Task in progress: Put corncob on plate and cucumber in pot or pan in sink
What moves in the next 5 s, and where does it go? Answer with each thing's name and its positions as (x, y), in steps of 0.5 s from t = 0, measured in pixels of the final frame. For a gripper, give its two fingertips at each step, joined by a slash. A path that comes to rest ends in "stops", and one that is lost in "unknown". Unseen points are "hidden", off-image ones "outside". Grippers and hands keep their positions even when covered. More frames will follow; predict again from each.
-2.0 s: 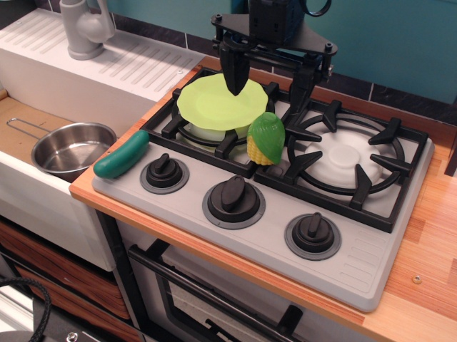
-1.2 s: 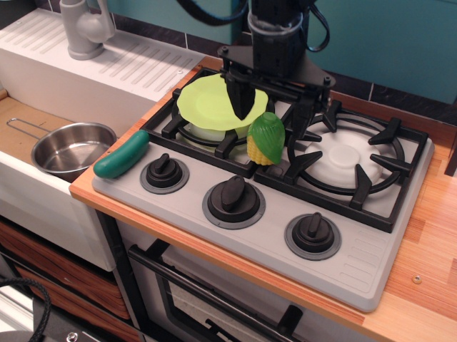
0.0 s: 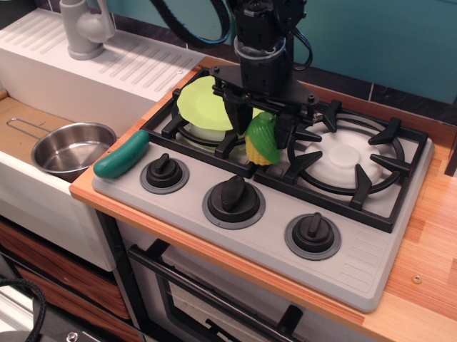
toy corncob with green husk: (264, 139) (262, 132) (250, 101) (228, 73) (221, 73) (217, 81) (214, 88) stops
black robot gripper: (240, 134)/(281, 148) (239, 126)/(280, 140) (226, 94)/(269, 108) (205, 66)/(242, 80) (200, 62)/(238, 78) (198, 65)/(239, 82) (197, 67)/(241, 85) (195, 50)/(242, 68) (179, 30)/(228, 49) (158, 36)/(204, 56) (139, 54)/(183, 73)

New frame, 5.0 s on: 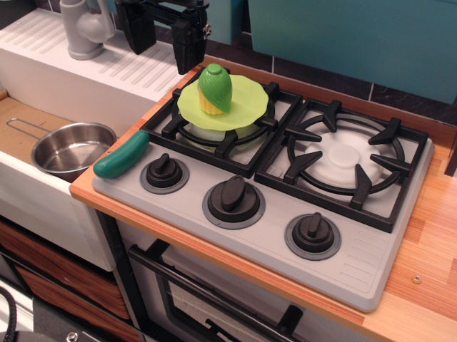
black robot gripper: (139, 54)/(183, 73) (132, 58)/(176, 78) (98, 79)/(141, 104) (99, 96)/(139, 126) (87, 100)/(127, 133) (93, 117)/(131, 146) (99, 133)/(134, 158) (103, 142)/(134, 165) (98, 145)/(121, 161) (87, 133)/(101, 144) (91, 117)/(117, 138)

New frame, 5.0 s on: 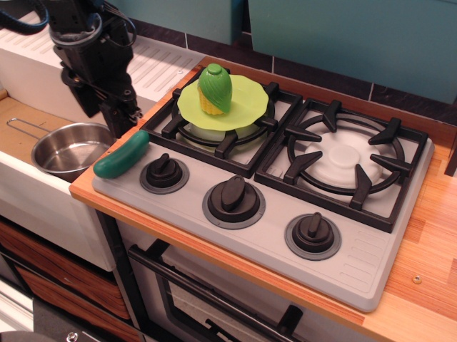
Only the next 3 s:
dark green toy cucumber: (123, 156) (123, 156) (122, 156) (113, 152) (95, 152) (87, 129) (91, 132)
black robot gripper: (91, 117)/(117, 138) (95, 134)/(130, 162) (100, 142)/(133, 169) (104, 143)/(129, 161) (94, 142)/(117, 160) (91, 123)/(111, 139) (93, 128)/(110, 142)

